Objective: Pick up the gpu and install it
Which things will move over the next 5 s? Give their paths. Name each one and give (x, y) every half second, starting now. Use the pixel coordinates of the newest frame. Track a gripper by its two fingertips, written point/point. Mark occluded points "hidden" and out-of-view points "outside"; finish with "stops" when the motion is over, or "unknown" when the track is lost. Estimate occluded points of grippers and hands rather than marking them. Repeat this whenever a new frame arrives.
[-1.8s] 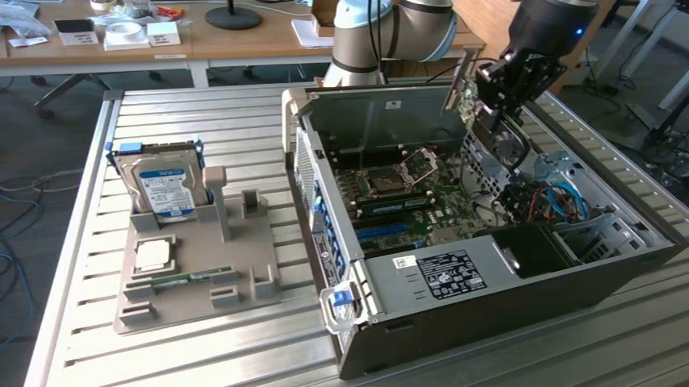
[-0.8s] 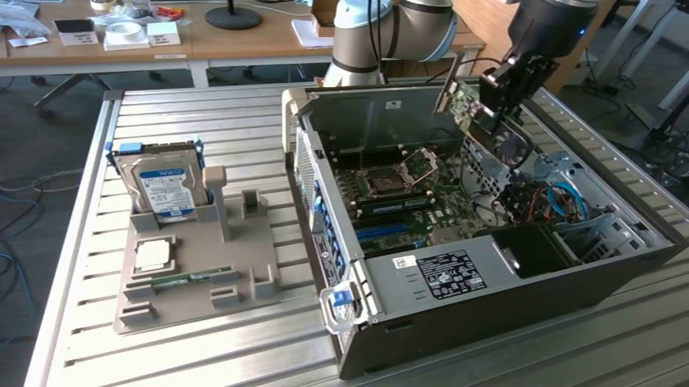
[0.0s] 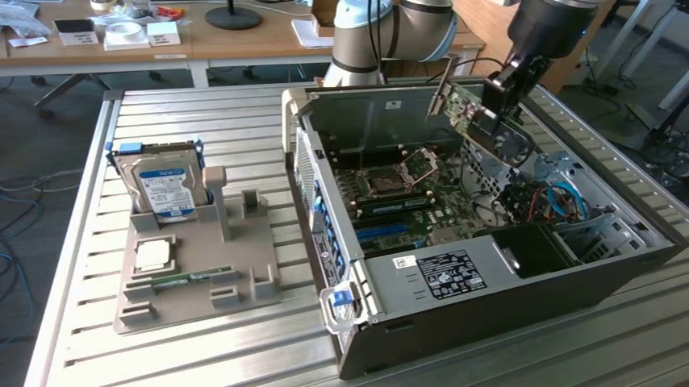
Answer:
graphics card: (483, 125) (482, 125) (481, 125) (479, 126) (478, 126) (476, 127) (475, 129) (474, 130) stops

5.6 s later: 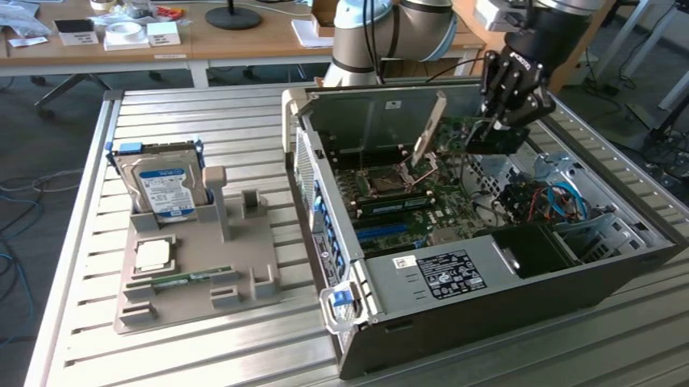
graphics card: (473, 135) (474, 137) (474, 138) (475, 139) (471, 140) (468, 141) (465, 142) (462, 143) (458, 144) (454, 145) (449, 147)
gripper: (483, 131)/(488, 138) (482, 132)/(488, 139) (482, 132)/(489, 140) (485, 132)/(491, 140) (484, 133)/(490, 141) (478, 134)/(485, 142) (476, 135)/(482, 143) (475, 135)/(481, 143) (470, 136)/(476, 144) (465, 138)/(471, 146) (459, 141)/(465, 149)

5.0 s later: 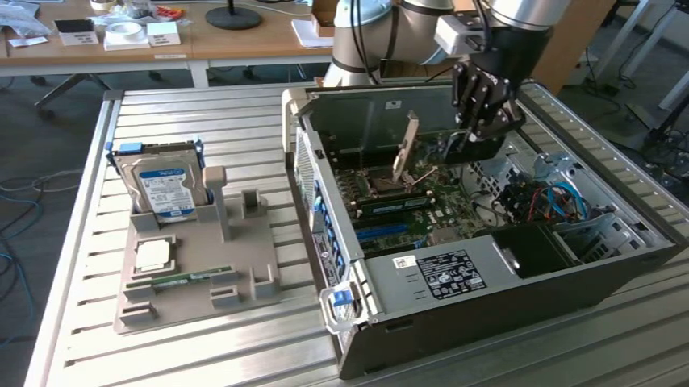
graphics card: (449, 147) (445, 150) (440, 153) (435, 156) (433, 159) (430, 162) (428, 165) (426, 168) (423, 172) (419, 176) (416, 180)
gripper: (459, 141)/(465, 149) (456, 143)/(461, 151) (451, 146)/(457, 154) (446, 150)/(451, 158) (445, 151)/(450, 159) (443, 152)/(448, 161) (441, 157)/(446, 165) (439, 162)/(443, 170) (435, 166)/(440, 174) (432, 170)/(436, 178) (428, 174)/(432, 182)

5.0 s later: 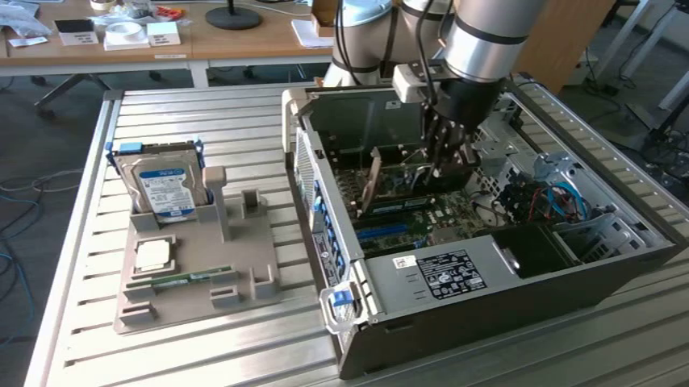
graphics card: (416, 180) (413, 182) (412, 183) (412, 184) (411, 185) (410, 186) (409, 187) (407, 189) (405, 191) stops
gripper: (428, 174)/(432, 182) (424, 177)/(428, 185) (424, 177)/(428, 186) (423, 178)/(427, 187) (423, 179)/(427, 187) (423, 179)/(427, 188) (421, 181)/(425, 190) (419, 183)/(423, 192) (417, 186)/(421, 194) stops

